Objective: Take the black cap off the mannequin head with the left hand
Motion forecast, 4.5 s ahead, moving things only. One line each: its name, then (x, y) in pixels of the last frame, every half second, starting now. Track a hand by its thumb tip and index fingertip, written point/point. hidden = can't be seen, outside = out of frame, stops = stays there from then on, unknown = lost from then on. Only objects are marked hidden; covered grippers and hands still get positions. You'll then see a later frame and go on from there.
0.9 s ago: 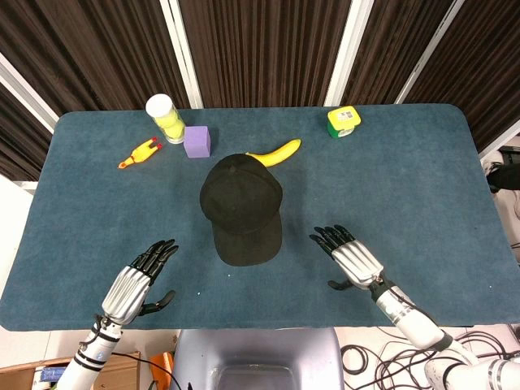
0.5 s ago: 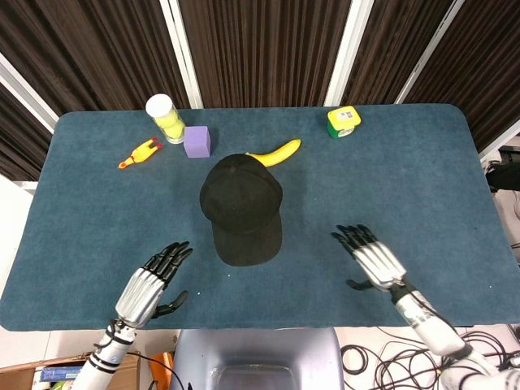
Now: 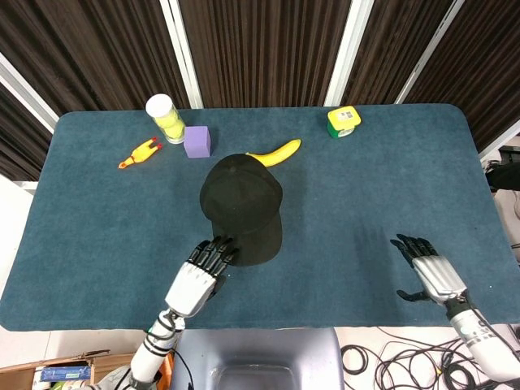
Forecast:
black baseball cap: (243, 208) (243, 208) (241, 209) (248, 209) (239, 192) (198, 153) (136, 171) (123, 203) (131, 231) (132, 230)
left robot hand: (225, 277)/(239, 249) (246, 269)/(261, 247) (246, 261)/(256, 251) (249, 258)/(261, 255) (237, 240)/(249, 239) (193, 207)/(204, 204) (138, 211)/(148, 207) (133, 229)/(142, 214) (143, 254)/(151, 237) (113, 317)/(123, 267)
right robot hand: (397, 292)/(390, 241) (412, 296)/(406, 244) (416, 295)/(411, 244) (417, 296)/(412, 245) (418, 296)/(414, 245) (419, 296)/(416, 245) (415, 297)/(411, 247) (410, 297)/(406, 247) (410, 298)/(405, 247) (414, 299)/(409, 247)

